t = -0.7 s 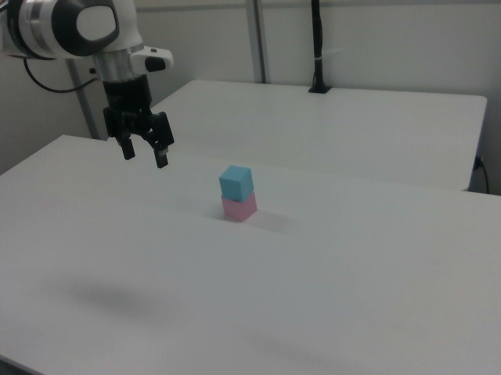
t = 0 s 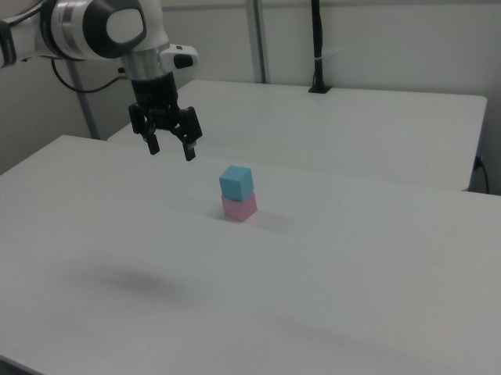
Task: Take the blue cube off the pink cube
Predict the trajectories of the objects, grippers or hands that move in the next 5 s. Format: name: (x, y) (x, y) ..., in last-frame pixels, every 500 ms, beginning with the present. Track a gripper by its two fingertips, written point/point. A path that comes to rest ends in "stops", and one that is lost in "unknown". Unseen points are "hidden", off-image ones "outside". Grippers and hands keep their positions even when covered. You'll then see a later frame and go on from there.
blue cube: (236, 184) (236, 184) (236, 184) (236, 184) (237, 184) (240, 183) (284, 186) (310, 198) (327, 215) (344, 232) (346, 234)
gripper: (191, 159)/(158, 153) (198, 155)/(165, 149) (223, 151)/(193, 144) (251, 178)/(222, 174) (252, 175)/(225, 171) (249, 175)/(234, 174) (283, 167)/(268, 167) (352, 211)/(335, 211) (358, 222)/(338, 222) (363, 200)/(329, 199) (249, 150)/(217, 144)

